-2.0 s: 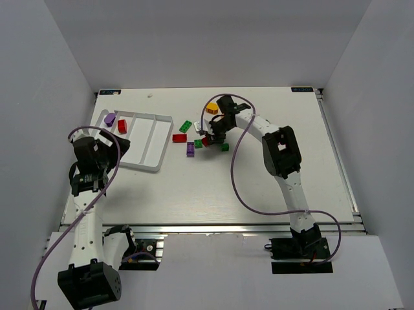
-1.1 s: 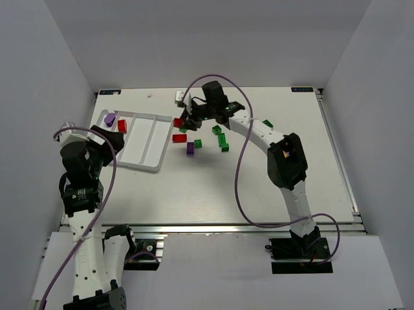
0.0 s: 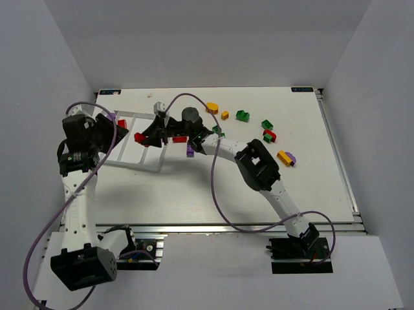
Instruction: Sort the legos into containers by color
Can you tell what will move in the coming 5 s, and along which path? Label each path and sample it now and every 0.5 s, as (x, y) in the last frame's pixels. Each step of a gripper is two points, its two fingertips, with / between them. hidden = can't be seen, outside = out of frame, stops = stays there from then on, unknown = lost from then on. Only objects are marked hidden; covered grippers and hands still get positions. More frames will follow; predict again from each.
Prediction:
red lego brick: (141, 139) (152, 139) (148, 142) (148, 147) (148, 148) (144, 149) (135, 146) (119, 140) (114, 137) (116, 138) hidden
robot's left gripper: (119, 138)/(127, 130) (135, 143)/(143, 134) (138, 144)/(145, 136) (141, 148)/(146, 141) (143, 148)/(146, 144) (141, 149)/(145, 146) (127, 148)/(131, 144) (112, 138)/(117, 134) (109, 136)/(114, 132) (107, 138)/(116, 132) (158, 115)/(169, 112)
robot's right gripper: (140, 142)/(141, 135) (151, 141)/(150, 134) (146, 145)/(145, 138) (144, 149)/(143, 141) (143, 153)/(142, 141) (151, 152)/(153, 135) (195, 134)/(199, 118) (214, 138)/(214, 138) (224, 137)/(226, 131) (230, 134)/(233, 128) (229, 137)/(232, 129)

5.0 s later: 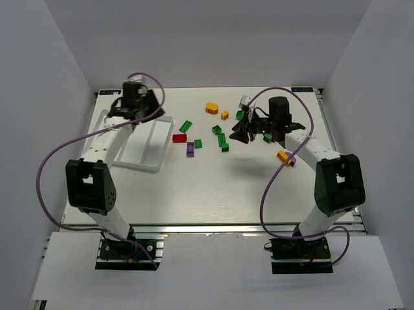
robot's left gripper: (152, 115)/(162, 112) (176, 129)/(188, 131) (173, 130)/(185, 135) (175, 132)/(187, 138) (177, 136)/(186, 141) (177, 134)/(187, 140) (177, 133)/(191, 140) (180, 133)/(192, 136) (178, 135)/(192, 129) (176, 145)/(188, 137) (177, 140)/(184, 136)
robot's right gripper: (229, 136)/(232, 129) (231, 149)/(234, 132) (234, 149)/(237, 133) (235, 151)/(238, 135) (235, 150)/(238, 134) (234, 150)/(238, 135) (234, 151)/(238, 135) (234, 151)/(238, 135) (235, 150)/(238, 135) (237, 149)/(241, 134) (238, 148)/(242, 133)

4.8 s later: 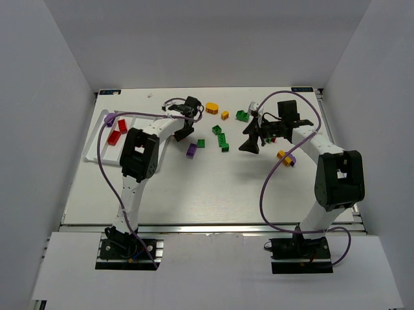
red rectangular lego brick: hidden (189, 145) hidden hidden hidden (113, 152) hidden hidden (113, 152) stops
purple rectangular lego brick: (191, 151) (193, 160) stops
robot's left gripper: (178, 140)/(184, 136) (188, 149)/(195, 146) (141, 135)/(149, 131) (115, 145)/(123, 142) (112, 151)/(121, 148) (108, 150)/(124, 143) (113, 135)/(128, 122) (132, 146)/(143, 134) (154, 149)/(165, 138) (161, 148)/(172, 138) (165, 149)/(177, 138)
robot's right gripper: (238, 148)/(243, 133) (239, 147)/(243, 133) (239, 149)/(243, 134) (239, 149)/(243, 135) (239, 149)/(243, 135) (240, 148)/(244, 133) (254, 122)/(268, 114) (267, 139)/(278, 131) (264, 145)/(273, 134) (266, 146)/(276, 135) (265, 140)/(276, 131)

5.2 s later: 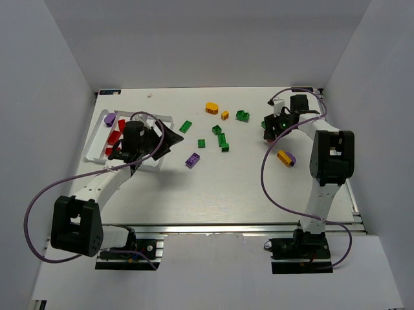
red rounded lego piece: (270, 136) (269, 136) (269, 136) (258, 131) (233, 121) (217, 122) (215, 122) (213, 123) (193, 126) (131, 133) (116, 138)
small green lego brick: hidden (270, 134) (270, 134) (261, 128) (235, 118) (221, 119) (220, 119) (221, 117) (224, 114) (224, 112) (228, 121)
robot's left gripper: (170, 149)/(182, 138) (173, 148)/(185, 137) (174, 148)/(186, 137) (185, 144)/(196, 135) (198, 127)/(207, 122) (207, 125)/(215, 122) (213, 126)/(218, 124) (215, 124)/(217, 123) (190, 120)/(193, 120) (122, 136)/(129, 131) (106, 140)/(113, 137)
robot's right gripper: (264, 138)/(274, 134) (267, 133)/(273, 131) (266, 133)/(273, 130) (259, 128)/(263, 126) (225, 118)/(225, 118) (218, 116)/(217, 118) (217, 116)/(215, 118) (217, 115)/(215, 117) (227, 108)/(226, 109) (223, 109)/(224, 108) (224, 119)/(226, 117)

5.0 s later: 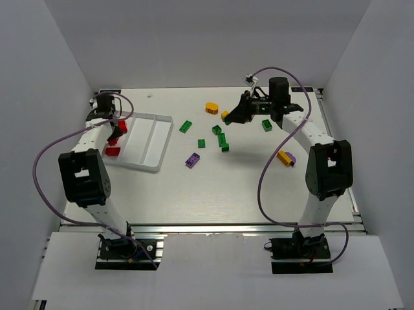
small green lego brick: (228, 121) (226, 124) (218, 129) (189, 131) (151, 137) (136, 141) (131, 146) hidden hidden hidden hidden
robot's left gripper: (107, 141)/(114, 138) (108, 140)/(116, 138) (104, 140)/(120, 136) (100, 136)/(119, 124) (104, 148)/(121, 134) (100, 154)/(119, 141) (106, 153)/(125, 140) (132, 137)/(138, 132) (177, 140)/(192, 134) (201, 141)/(217, 140) (183, 153)/(198, 159)
robot's right gripper: (224, 119)/(226, 116) (224, 121)/(226, 118) (218, 128)/(220, 125) (185, 132)/(186, 126) (148, 142)/(149, 136) (132, 145)/(133, 138) (134, 154)/(138, 138) (166, 126)/(168, 118) (221, 120)/(229, 110) (252, 131)/(259, 124) (251, 142)/(257, 131)

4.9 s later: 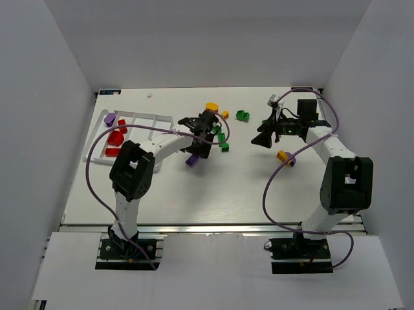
purple rectangular lego brick: (193, 160) (193, 160) (191, 159) (182, 155) (134, 134) hidden hidden hidden hidden (95, 136) (95, 136)
robot's left gripper: (185, 151)/(201, 156) (184, 154)/(198, 161) (186, 158)/(194, 161) (178, 153)/(184, 154) (121, 136)/(128, 134) (101, 127)/(109, 126) (97, 128)/(104, 127) (94, 129)/(107, 128) (130, 129)/(146, 121) (152, 139)/(167, 130) (160, 134)/(171, 123)
robot's right gripper: (251, 141)/(257, 130) (251, 143)/(257, 131) (251, 143)/(257, 132) (251, 144)/(257, 134) (252, 143)/(252, 143) (252, 144)/(252, 144) (253, 146)/(253, 145) (254, 143)/(255, 142) (268, 140)/(281, 131) (284, 149)/(296, 139) (279, 163)/(291, 154)

